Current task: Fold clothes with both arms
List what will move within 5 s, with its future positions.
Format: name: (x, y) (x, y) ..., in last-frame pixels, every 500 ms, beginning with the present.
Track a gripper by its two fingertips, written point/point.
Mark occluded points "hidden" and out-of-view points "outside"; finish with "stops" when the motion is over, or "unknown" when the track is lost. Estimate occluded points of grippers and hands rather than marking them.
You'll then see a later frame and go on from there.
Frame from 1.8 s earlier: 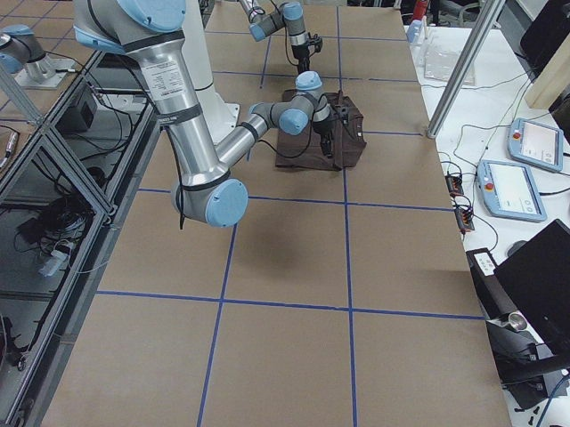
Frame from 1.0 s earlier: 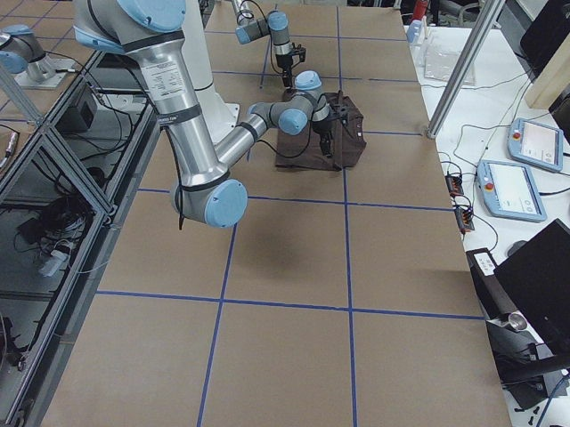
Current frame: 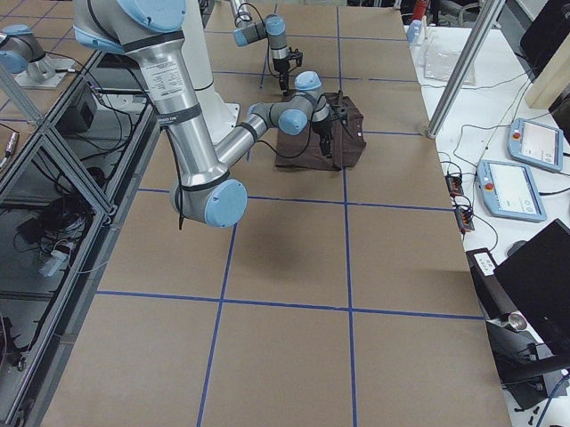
dark brown T-shirt: (318, 129) (319, 129) (319, 128) (326, 123) (336, 118) (343, 117) (351, 116) stops
robot's left gripper: (287, 92)/(286, 97) (284, 95)/(283, 98) (286, 95)/(286, 95) (315, 81)/(314, 81) (358, 81)/(358, 81) (379, 76)/(379, 78) (366, 65)/(364, 74) (362, 63)/(359, 72) stops
robot's right gripper: (330, 141)/(330, 158) (330, 141)/(330, 158) (330, 141)/(330, 158) (330, 141)/(329, 157) (330, 140)/(329, 156) (328, 137)/(327, 154) (330, 126)/(327, 143) (330, 127)/(326, 141) (322, 136)/(320, 146) (319, 139)/(317, 146) (318, 139)/(316, 146)

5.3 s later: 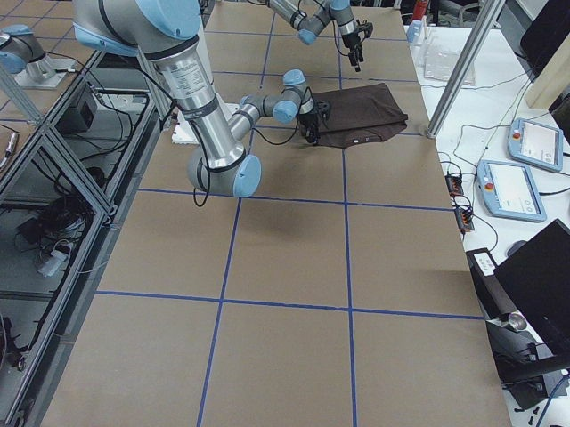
dark brown T-shirt: (353, 116) (353, 116) (353, 116) (353, 116) (353, 116) (351, 116) (338, 123) (324, 129) (315, 133) stops
robot's right gripper: (318, 139)/(316, 146) (317, 141)/(316, 146) (317, 142)/(316, 146) (318, 141)/(317, 145) (318, 142)/(318, 142) (306, 141)/(306, 141) (276, 143)/(276, 143) (266, 147)/(266, 150) (261, 137)/(261, 148) (258, 136)/(261, 146) (259, 140)/(261, 144)

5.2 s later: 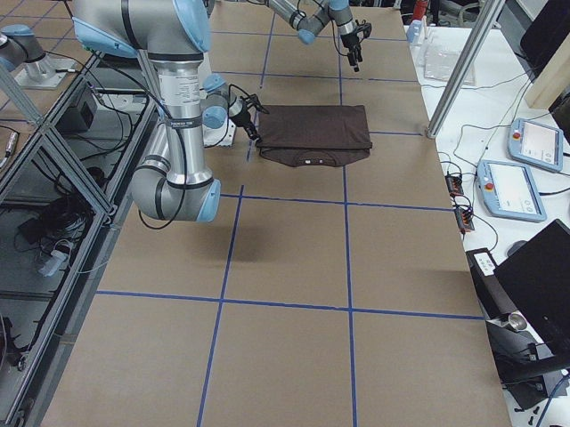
robot's left gripper: (360, 64)/(357, 73) (360, 63)/(356, 72) (359, 63)/(356, 73) (359, 63)/(356, 73) (358, 64)/(355, 73) (329, 77)/(327, 83) (284, 94)/(286, 98) (264, 106)/(267, 108) (258, 109)/(261, 111) stops
robot's right gripper: (260, 139)/(261, 143) (262, 140)/(262, 140) (262, 149)/(262, 149) (258, 153)/(258, 153) (256, 137)/(256, 147) (265, 122)/(263, 140) (276, 121)/(271, 136) stops

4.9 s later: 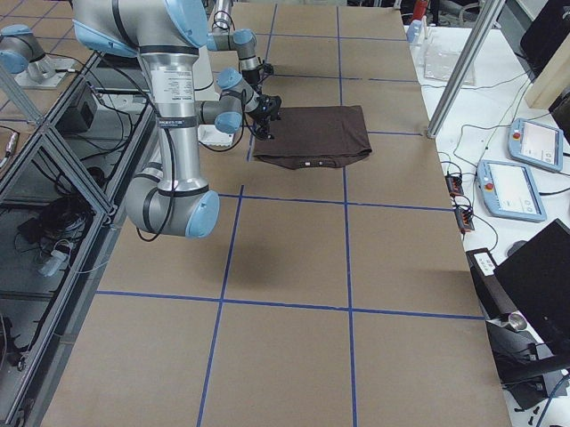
robot's right gripper: (279, 121)/(273, 138) (279, 121)/(273, 139) (279, 121)/(273, 139) (279, 121)/(273, 139) (279, 122)/(273, 139) (279, 122)/(273, 139) (279, 122)/(273, 139) (279, 123)/(273, 141) (278, 135)/(272, 147) (275, 146)/(269, 157) (270, 148)/(264, 159)

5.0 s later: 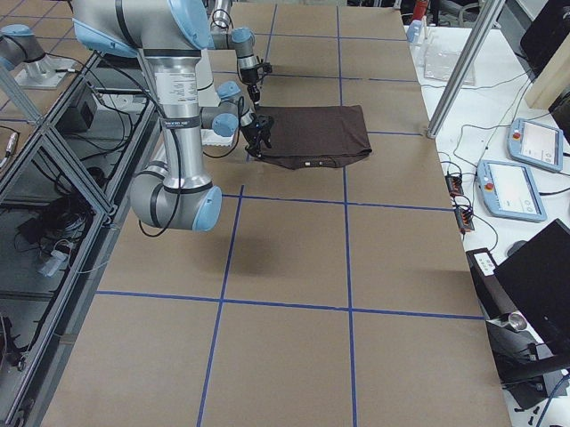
dark brown T-shirt: (312, 135) (312, 135) (312, 135) (312, 135) (312, 135) (306, 131) (297, 127) (283, 123) (288, 123) (293, 123) (297, 124)
robot's left gripper: (257, 110)/(257, 111) (257, 110)/(257, 110) (257, 110)/(257, 110) (257, 110)/(257, 110) (257, 110)/(257, 110) (257, 107)/(258, 107) (251, 79)/(251, 79) (249, 65)/(249, 65) (273, 69)/(273, 69) (292, 76)/(293, 76) (299, 85)/(300, 86)
robot's right gripper: (270, 148)/(263, 159) (266, 152)/(260, 162) (264, 151)/(257, 161) (263, 152)/(257, 161) (261, 156)/(261, 156) (261, 152)/(261, 153) (252, 125)/(252, 126) (250, 112)/(249, 112) (277, 110)/(277, 111) (301, 114)/(301, 114) (313, 127)/(313, 127)

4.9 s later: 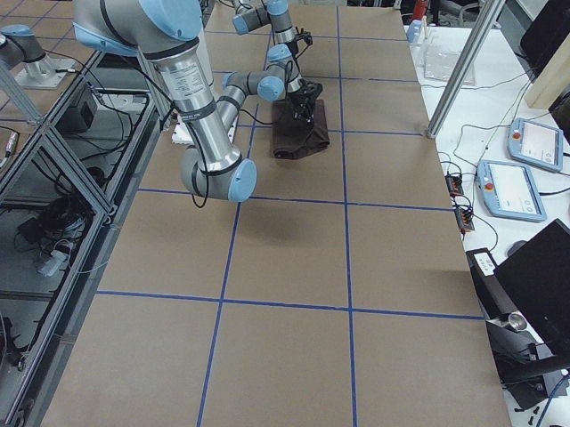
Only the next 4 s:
robot's left gripper: (298, 84)/(298, 84) (306, 91)/(306, 91) (313, 92)/(313, 92) (322, 93)/(322, 93) (324, 96)/(324, 96) (329, 82)/(329, 91) stops
robot's right gripper: (312, 124)/(312, 124) (315, 135)/(314, 136) (317, 139)/(317, 139) (321, 139)/(320, 139) (322, 141)/(321, 141) (323, 127)/(318, 138) (311, 124)/(307, 138) (312, 132)/(310, 144) (334, 145)/(333, 157)

